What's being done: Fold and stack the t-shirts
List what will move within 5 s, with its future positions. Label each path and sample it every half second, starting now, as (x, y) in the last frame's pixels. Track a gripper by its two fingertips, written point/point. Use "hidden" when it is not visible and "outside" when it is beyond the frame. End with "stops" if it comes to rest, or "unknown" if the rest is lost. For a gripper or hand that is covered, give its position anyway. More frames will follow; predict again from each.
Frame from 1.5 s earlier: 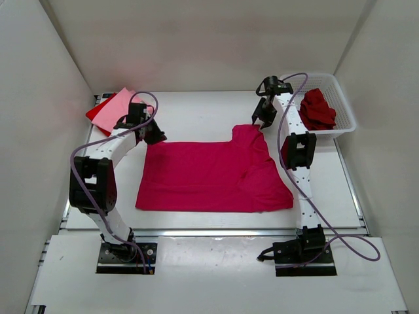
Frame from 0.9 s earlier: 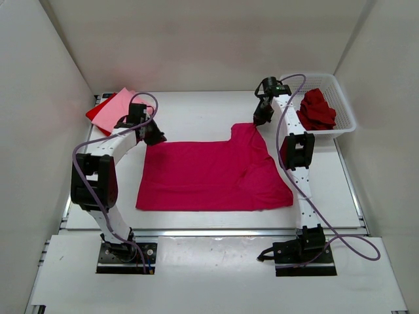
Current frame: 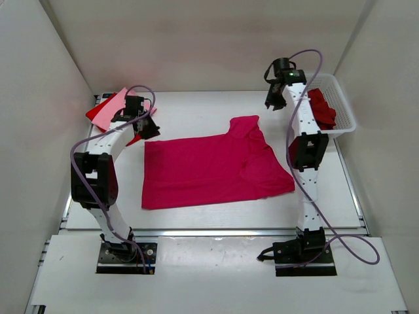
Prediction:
robot's left gripper: (157, 134)/(159, 133) (144, 138)/(149, 135) (141, 145)/(149, 142) (146, 143)/(149, 142) (147, 143)/(150, 142) (148, 143)/(149, 142) (148, 142)/(149, 141) (146, 140)/(148, 140) (143, 148)/(144, 147) (145, 148)/(146, 147) (145, 154)/(147, 153)
robot's right gripper: (270, 109)/(273, 110) (265, 109)/(265, 109) (257, 113)/(263, 115) (254, 115)/(260, 118) (250, 116)/(254, 119) (251, 114)/(252, 115) (251, 112)/(251, 112) (249, 101)/(249, 101) (252, 121)/(252, 121) (267, 143)/(267, 143) (262, 145)/(262, 145)

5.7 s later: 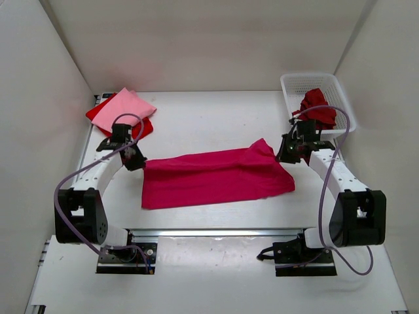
robot's left gripper: (143, 166)/(145, 165) (142, 176)/(143, 175) (140, 183)/(144, 181) (139, 178)/(146, 174) (143, 177)/(147, 175) (144, 175)/(147, 173) (144, 172)/(147, 171) (145, 163)/(147, 162) (136, 172)/(142, 168) (160, 165)/(166, 162) (163, 171)/(168, 168)
robot's right gripper: (276, 160)/(276, 160) (279, 171)/(279, 171) (281, 180)/(283, 180) (253, 171)/(259, 171) (248, 166)/(254, 166) (249, 171)/(249, 171) (244, 192)/(247, 191) (252, 172)/(253, 172) (252, 181)/(253, 181) (250, 187)/(254, 187) (247, 180)/(251, 183)

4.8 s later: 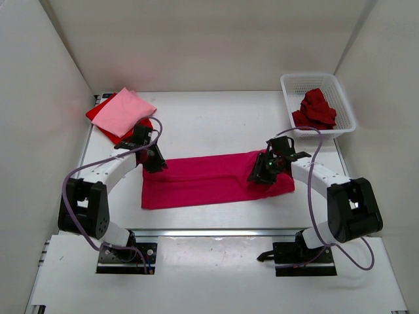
robot's left gripper: (162, 170)/(168, 167) (149, 179)/(153, 175) (149, 177)/(154, 174) (156, 173)/(160, 170) (158, 173)/(163, 170) (156, 174)/(160, 171) (170, 149)/(174, 146) (162, 160)/(166, 157) (159, 160)/(162, 157) (167, 159)/(171, 156) (168, 170)/(172, 167)
robot's right gripper: (248, 181)/(253, 183) (246, 180)/(250, 183) (249, 182)/(249, 182) (246, 196)/(246, 196) (251, 183)/(251, 183) (274, 190)/(274, 190) (270, 147)/(274, 149) (268, 160)/(268, 160) (275, 162)/(277, 164) (274, 162)/(279, 164) (276, 177)/(281, 180)

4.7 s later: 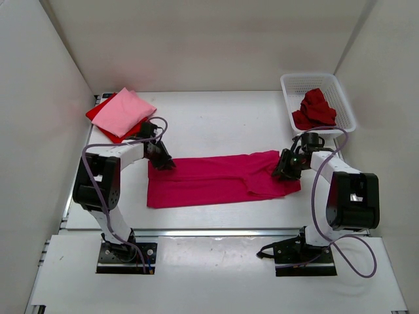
magenta t-shirt: (222, 179) (221, 180) (219, 180) (218, 181) (218, 181) (219, 181) (218, 179) (215, 173) (210, 162) (206, 151) (205, 147)
robot's left gripper: (171, 168)/(175, 166) (165, 170)/(169, 167) (161, 170)/(165, 167) (159, 162)/(163, 159) (176, 156)/(180, 153) (166, 175)/(170, 172) (167, 164)/(171, 162) (169, 156)/(174, 153) (166, 145)/(168, 144) (173, 151)/(174, 151) (160, 172)/(166, 171)
robot's right gripper: (272, 176)/(278, 179) (280, 178)/(282, 179) (282, 184)/(282, 184) (281, 182)/(284, 183) (264, 160)/(264, 160) (266, 171)/(266, 171) (255, 163)/(255, 163) (226, 139)/(226, 139) (218, 124)/(223, 123) (212, 190)/(212, 190) (198, 197)/(203, 198)

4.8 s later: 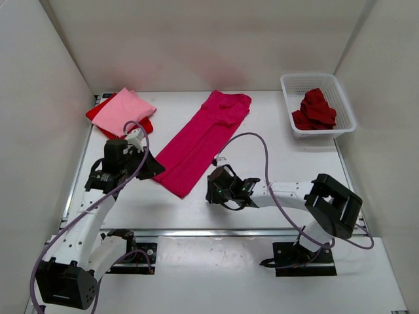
magenta t-shirt: (203, 144) (207, 151) (211, 158) (214, 164) (219, 165) (223, 166) stops
robot's left gripper: (164, 167)/(166, 166) (156, 176)/(163, 174) (156, 178)/(164, 176) (167, 196)/(179, 196) (172, 215)/(185, 214) (182, 223)/(195, 221) (195, 223)/(206, 220) (197, 222)/(204, 219) (199, 221)/(206, 219) (200, 222)/(201, 222) (198, 222)/(198, 222)
robot's right gripper: (208, 198)/(211, 197) (185, 195)/(189, 197) (189, 198)/(189, 198) (230, 223)/(230, 223) (249, 209)/(249, 209) (246, 222)/(253, 225) (254, 215)/(259, 218) (247, 222)/(254, 224) (256, 209)/(262, 213) (248, 225)/(249, 226) (247, 217)/(255, 221)

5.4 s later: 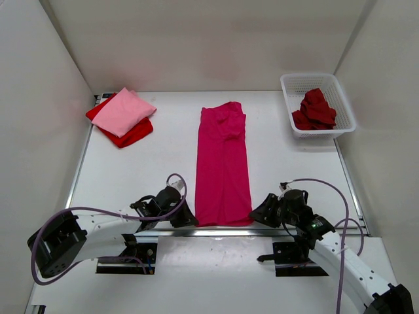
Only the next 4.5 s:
magenta t-shirt: (223, 166) (223, 167) (223, 153) (223, 150) (223, 147) stops
robot's left gripper: (196, 222)/(197, 222) (194, 224)/(195, 223) (193, 180)/(193, 180) (198, 155)/(198, 155) (195, 151)/(200, 149) (196, 143)/(200, 141) (199, 179)/(203, 178) (194, 181)/(200, 179) (187, 182)/(194, 179) (193, 182)/(198, 179)
robot's right gripper: (249, 217)/(253, 220) (247, 229)/(247, 229) (252, 185)/(252, 185) (247, 160)/(247, 160) (247, 153)/(248, 153) (240, 145)/(240, 145) (227, 164)/(227, 164) (233, 142)/(233, 142) (240, 168)/(245, 170) (243, 179)/(247, 182)

